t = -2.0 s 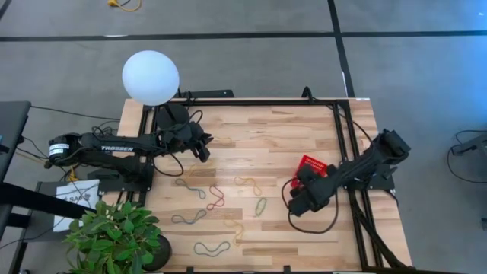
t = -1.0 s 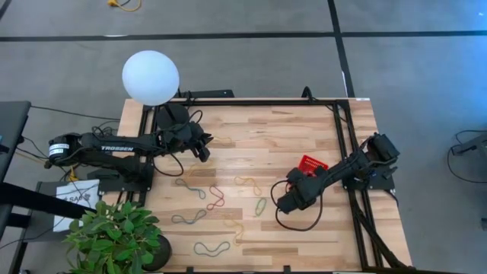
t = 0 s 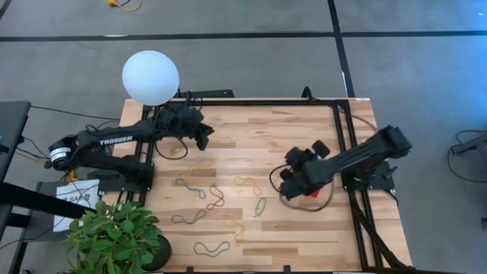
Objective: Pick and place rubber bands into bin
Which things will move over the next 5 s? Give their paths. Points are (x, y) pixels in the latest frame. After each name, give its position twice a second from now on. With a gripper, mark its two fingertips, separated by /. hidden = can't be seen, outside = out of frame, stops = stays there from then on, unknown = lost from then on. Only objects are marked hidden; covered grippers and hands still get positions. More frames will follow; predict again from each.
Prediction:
yellow rubber band: (220, 140) (220, 140) (220, 140) (220, 140) (220, 140) hidden hidden (248, 152) (264, 160) (269, 160) (269, 159)
robot's left gripper: (213, 129)/(214, 131) (221, 140)/(222, 142) (226, 144)/(227, 146) (228, 145)/(229, 148) (228, 142)/(228, 145) (228, 142)/(229, 145) (230, 142)/(231, 145) (240, 148)/(240, 148) (269, 162)/(269, 162) (270, 157)/(270, 157) (268, 158)/(268, 158)
robot's right gripper: (297, 153)/(300, 150) (285, 153)/(287, 150) (282, 157)/(284, 155) (282, 158)/(285, 155) (283, 155)/(285, 153) (283, 152)/(286, 149) (283, 152)/(286, 150) (283, 152)/(286, 149) (283, 147)/(286, 145) (283, 161)/(285, 158) (274, 159)/(276, 156)

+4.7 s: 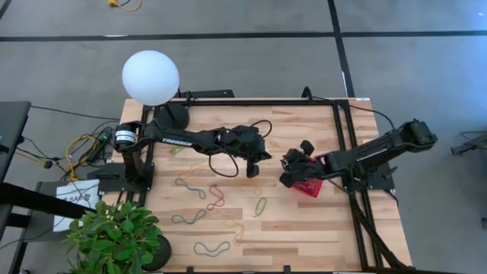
yellow rubber band: (269, 158) (268, 159) (267, 160) (266, 160) (266, 160) (266, 160) (267, 160) (268, 160) (273, 156) (287, 156) (304, 169)
robot's left gripper: (270, 156)/(270, 156) (267, 158)/(267, 158) (266, 159)/(266, 159) (266, 159)/(266, 159) (265, 159)/(265, 159) (265, 159)/(265, 159) (266, 160)/(266, 160) (268, 159)/(268, 159) (267, 155)/(267, 157) (245, 131)/(245, 134) (218, 135)/(220, 137)
robot's right gripper: (280, 160)/(282, 157) (273, 158)/(275, 154) (270, 160)/(272, 156) (267, 158)/(268, 154) (269, 164)/(270, 160) (269, 160)/(270, 156) (267, 161)/(268, 157) (267, 160)/(267, 160) (269, 157)/(269, 157) (288, 146)/(288, 146) (306, 161)/(306, 161)

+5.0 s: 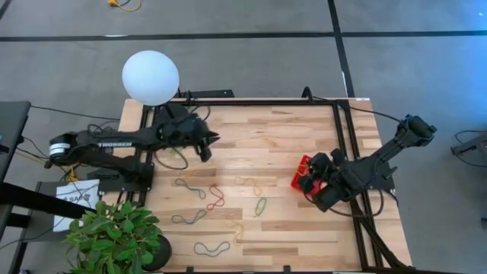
yellow rubber band: (200, 168) (200, 168) (200, 168) (200, 168) (200, 168) (200, 168) (200, 168) (200, 168) (200, 167) (216, 160) (235, 152)
robot's left gripper: (218, 135)/(220, 137) (211, 139)/(212, 142) (210, 138)/(211, 141) (210, 138)/(211, 140) (206, 150)/(207, 152) (206, 154)/(207, 156) (209, 155)/(210, 158) (206, 158)/(206, 160) (204, 159)/(205, 161) (210, 159)/(210, 159) (236, 146)/(236, 146)
robot's right gripper: (306, 161)/(306, 161) (318, 174)/(318, 174) (324, 174)/(324, 174) (313, 171)/(314, 170) (298, 169)/(302, 166) (294, 163)/(298, 159) (294, 162)/(298, 159) (294, 162)/(298, 159) (293, 163)/(297, 159) (291, 163)/(295, 160) (286, 156)/(290, 152)

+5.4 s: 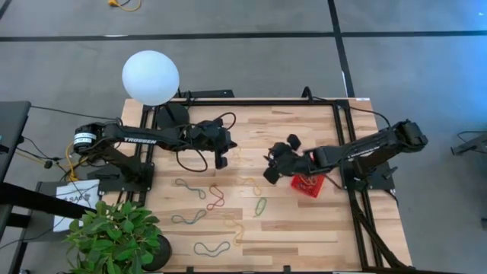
yellow rubber band: (237, 153) (237, 152) (238, 151) (239, 150) (243, 152) hidden hidden (308, 177) stops
robot's left gripper: (237, 145)/(237, 145) (239, 144)/(239, 144) (239, 144)/(239, 144) (237, 144)/(237, 144) (238, 145)/(238, 146) (236, 142)/(237, 145) (234, 144)/(234, 147) (234, 144)/(234, 147) (234, 144)/(234, 147) (233, 144)/(234, 147) (211, 128)/(212, 131)
robot's right gripper: (264, 156)/(268, 150) (247, 151)/(251, 144) (235, 148)/(239, 142) (242, 153)/(243, 153) (245, 153)/(245, 152) (270, 144)/(270, 144) (309, 165)/(309, 165) (326, 174)/(326, 174) (312, 178)/(315, 176) (303, 173)/(308, 170) (293, 157)/(297, 151)

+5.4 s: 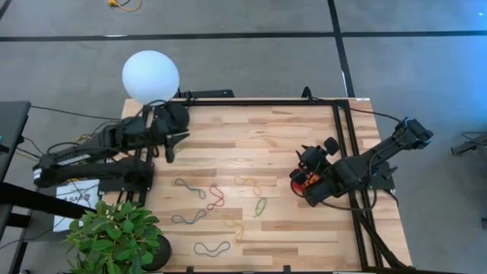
light green rubber band: (177, 150) hidden hidden hidden hidden hidden (223, 151) (247, 160) (284, 176) (301, 183) (304, 184)
robot's left gripper: (189, 130)/(190, 133) (192, 138)/(193, 141) (184, 145)/(186, 147) (182, 144)/(185, 145) (183, 144)/(186, 146) (185, 146)/(187, 147) (216, 145)/(216, 146) (246, 157)/(246, 157) (286, 173)/(286, 173) (306, 183)/(306, 183) (301, 182)/(301, 184)
robot's right gripper: (297, 150)/(302, 145) (272, 162)/(274, 156) (264, 159)/(267, 154) (265, 156)/(268, 151) (265, 157)/(268, 152) (265, 158)/(268, 152) (265, 158)/(268, 153) (272, 163)/(274, 158) (298, 144)/(303, 141) (308, 146)/(312, 143) (307, 146)/(312, 143)

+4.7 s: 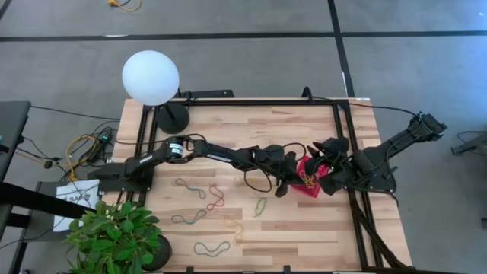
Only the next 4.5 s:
robot's left gripper: (304, 183)/(304, 183) (299, 183)/(299, 186) (281, 164)/(280, 168) (251, 137)/(250, 141) (217, 142)/(219, 146) (214, 145)/(215, 149) (210, 150)/(211, 154) stops
robot's right gripper: (308, 146)/(312, 143) (307, 147)/(312, 144) (307, 151)/(311, 147) (306, 152)/(311, 149) (283, 167)/(286, 162) (265, 173)/(267, 168) (265, 172)/(267, 167) (264, 172)/(266, 166) (265, 157)/(268, 153) (263, 161)/(266, 156)

